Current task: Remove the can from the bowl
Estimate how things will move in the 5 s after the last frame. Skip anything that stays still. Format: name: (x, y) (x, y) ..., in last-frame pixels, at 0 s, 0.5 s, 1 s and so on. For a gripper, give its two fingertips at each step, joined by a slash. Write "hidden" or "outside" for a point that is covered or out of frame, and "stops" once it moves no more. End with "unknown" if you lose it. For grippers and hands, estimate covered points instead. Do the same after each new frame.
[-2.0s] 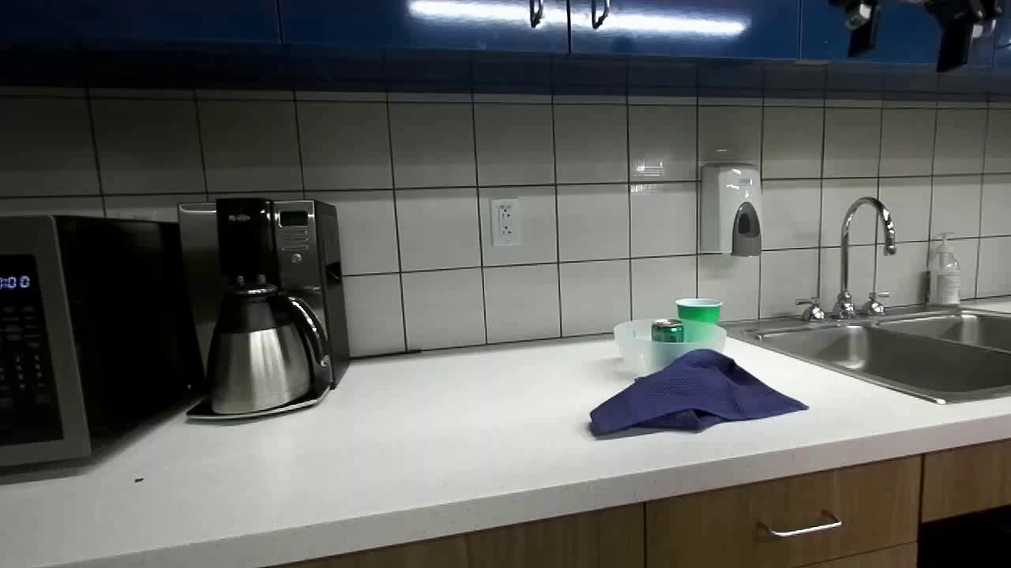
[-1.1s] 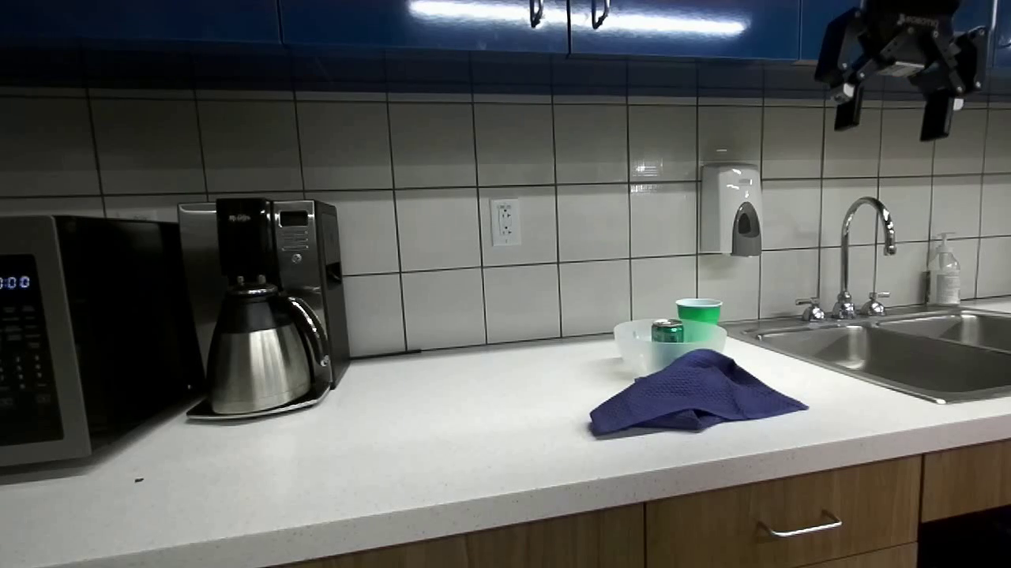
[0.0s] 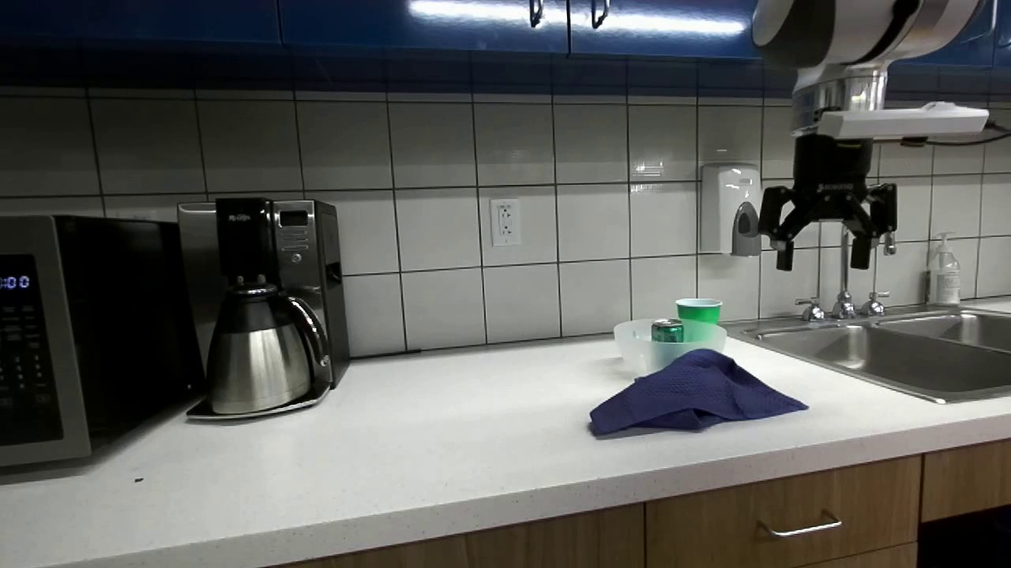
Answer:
gripper: (856, 268)/(789, 271) (817, 295)/(755, 299) (784, 293)/(725, 297) (745, 299)/(691, 302) (720, 313)/(669, 316) (703, 315)/(654, 318) (695, 323)/(646, 326) (689, 334)/(641, 337) stops

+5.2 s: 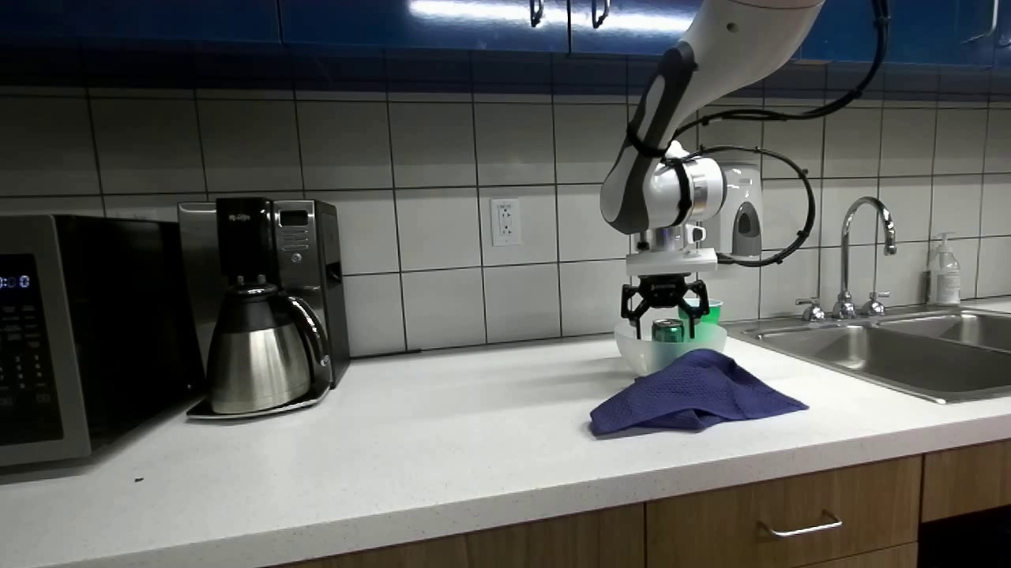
green soda can: (668, 346) (667, 346) (665, 345) (667, 338) (649, 313) (630, 300) (611, 305) (598, 321) (589, 349) (583, 360) (583, 366)
gripper: (690, 336)/(642, 339) (683, 340)/(648, 342) (682, 341)/(650, 343) (687, 331)/(654, 333) (671, 304)/(640, 304) (645, 291)/(613, 290) (629, 297)/(597, 296) (613, 313)/(580, 312) (608, 340)/(574, 342) (598, 352)/(566, 354) (607, 353)/(564, 357)

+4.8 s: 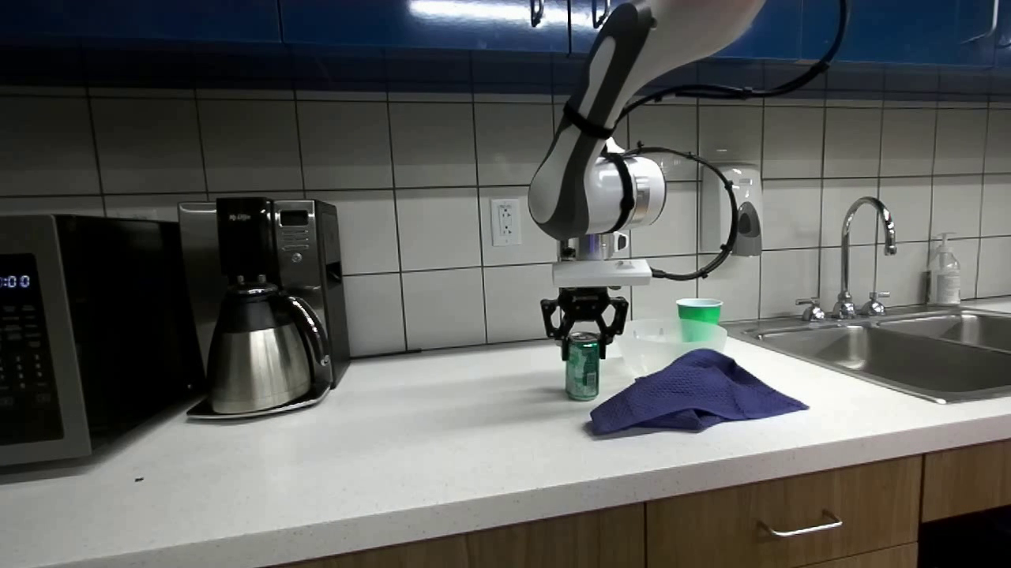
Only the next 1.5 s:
gripper: (600, 357)/(566, 359) (613, 347)/(564, 351) (623, 328)/(573, 331) (625, 300)/(575, 301)

